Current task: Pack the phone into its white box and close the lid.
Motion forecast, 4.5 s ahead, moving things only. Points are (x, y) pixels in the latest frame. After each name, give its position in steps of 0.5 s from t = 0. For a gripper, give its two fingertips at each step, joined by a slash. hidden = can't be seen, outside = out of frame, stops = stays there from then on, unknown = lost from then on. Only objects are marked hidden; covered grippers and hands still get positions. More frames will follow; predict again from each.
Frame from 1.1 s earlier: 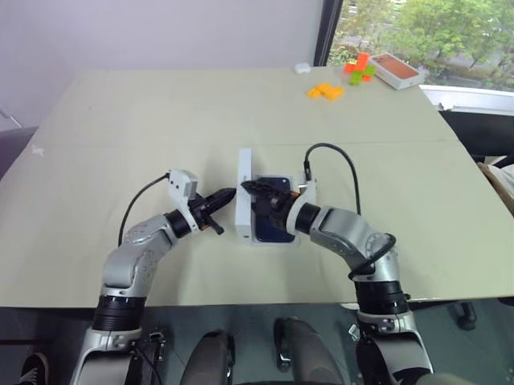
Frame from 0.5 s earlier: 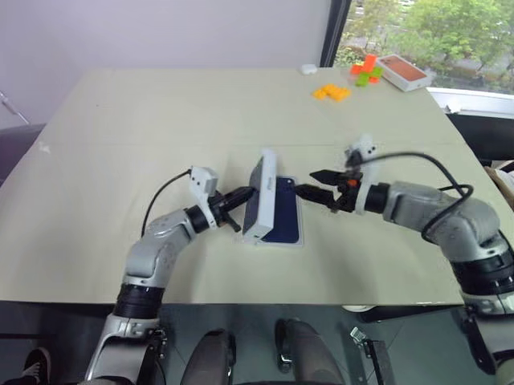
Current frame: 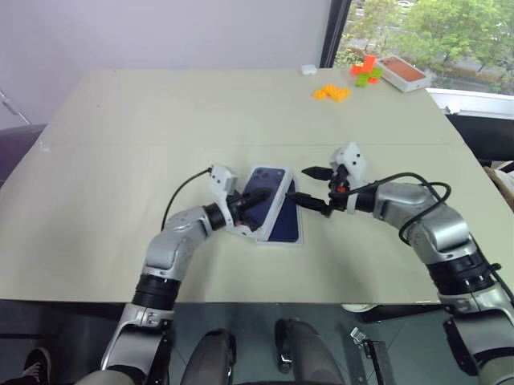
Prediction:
white box lid with blue phone picture: (260, 202) (259, 202) (265, 202) (273, 201) (282, 202) (283, 206) (280, 207) stops
left gripper: (271, 189)/(271, 192) (217, 168)/(218, 171) (229, 184)/(230, 186) (246, 196)/(246, 198) (258, 201)/(259, 203) (257, 205)/(257, 208) (254, 201)/(254, 204) (263, 175)/(263, 177) (259, 199)/(261, 203) (245, 203)/(252, 211)
right gripper: (302, 171)/(286, 195) (289, 184)/(288, 186) (293, 187)/(293, 190) (298, 188)/(298, 190) (305, 192)/(305, 195) (306, 199)/(306, 201) (302, 196)/(302, 199) (295, 178)/(295, 180) (291, 206)/(290, 211) (290, 199)/(286, 213)

